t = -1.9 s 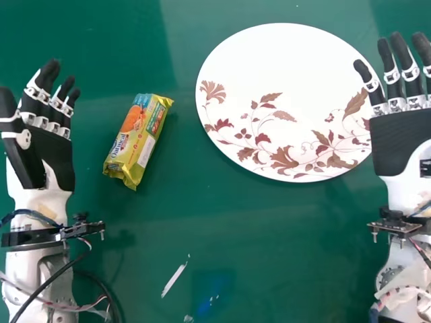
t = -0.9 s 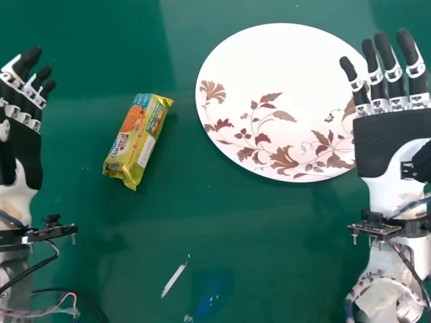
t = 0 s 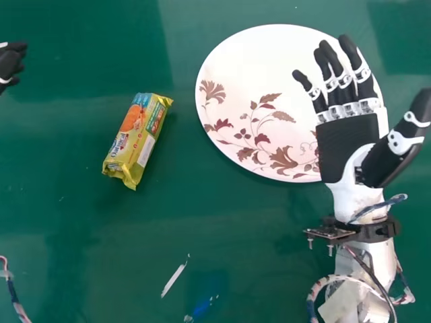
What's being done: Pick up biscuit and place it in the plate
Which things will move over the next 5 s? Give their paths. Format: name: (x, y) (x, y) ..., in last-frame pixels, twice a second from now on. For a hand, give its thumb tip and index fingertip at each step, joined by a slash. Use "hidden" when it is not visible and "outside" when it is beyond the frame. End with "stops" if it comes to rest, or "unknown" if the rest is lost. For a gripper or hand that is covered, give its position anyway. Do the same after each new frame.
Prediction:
left robot hand: (16, 57)/(24, 46) (58, 91)/(30, 65) (94, 119)/(64, 83) (129, 148)/(97, 100) (146, 157)/(111, 108) (151, 152)/(112, 110) (156, 148)/(113, 112) (161, 157)/(117, 122) (162, 162)/(120, 125) (161, 152)/(118, 115) (158, 147)/(115, 108)
right robot hand: (428, 92)/(343, 38) (424, 110)/(343, 45) (427, 111)/(347, 44) (430, 113)/(352, 43) (430, 113)/(354, 43) (429, 114)/(355, 43) (428, 114)/(356, 44) (430, 114)/(363, 41) (430, 115)/(368, 39) (430, 126)/(372, 38) (430, 139)/(387, 36)

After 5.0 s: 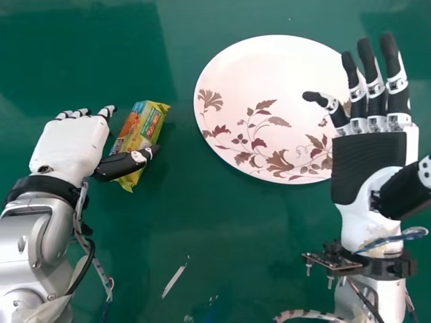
yellow biscuit packet: (137, 145) (137, 145) (131, 142) (128, 140) (127, 138) (126, 135) (124, 121) (122, 106) (119, 90) (134, 62) (157, 44)
left robot hand: (158, 147)/(115, 108) (157, 154)/(117, 114) (144, 151)/(113, 126) (139, 146)/(111, 127) (138, 142)/(109, 126) (136, 138)/(107, 125) (134, 124)/(103, 113) (130, 108)/(98, 98) (127, 92)/(94, 83) (143, 59)/(107, 50) (166, 40)/(130, 26)
right robot hand: (430, 139)/(387, 36) (430, 145)/(400, 31) (430, 153)/(425, 23) (430, 157)/(430, 26) (430, 156)/(430, 26) (430, 155)/(430, 26) (430, 151)/(430, 25) (430, 146)/(430, 23) (430, 141)/(430, 22) (430, 138)/(430, 24) (430, 135)/(428, 26)

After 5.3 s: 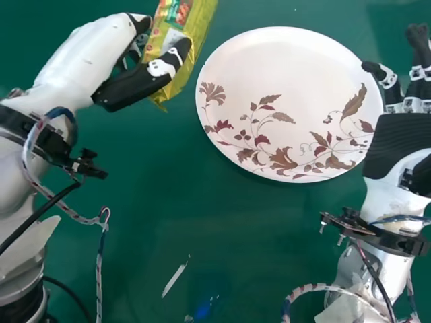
yellow biscuit packet: (178, 42) (216, 52) (233, 65) (242, 74) (248, 82) (256, 80) (267, 72) (269, 74) (269, 80) (263, 85) (263, 85)
left robot hand: (187, 41)/(152, 22) (220, 59)/(190, 34) (236, 72)/(210, 45) (247, 81)/(223, 54) (255, 88)/(232, 63) (263, 88)/(242, 63) (273, 79)/(253, 54) (275, 89)/(258, 54) (274, 104)/(261, 57) (262, 119)/(246, 72) (253, 102)/(237, 50)
right robot hand: (430, 135)/(424, 26) (430, 132)/(424, 27) (430, 131)/(430, 25) (430, 131)/(430, 24) (430, 132)/(429, 25) (430, 131)/(427, 23) (430, 129)/(428, 22) (430, 124)/(424, 21) (430, 119)/(418, 19) (430, 121)/(416, 22) (430, 121)/(412, 24)

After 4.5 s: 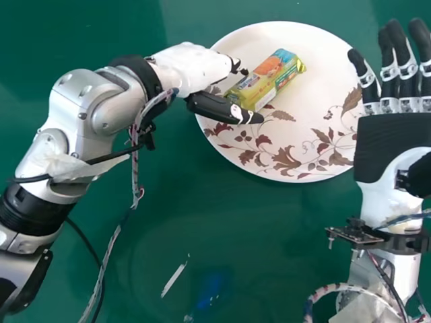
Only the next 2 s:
left robot hand: (262, 119)/(246, 72) (253, 102)/(237, 50) (232, 84)/(223, 32) (148, 46)/(174, 14) (57, 5)/(121, 0)
right robot hand: (430, 121)/(416, 22) (430, 121)/(412, 24) (430, 118)/(402, 27) (430, 112)/(384, 35) (430, 109)/(376, 42)

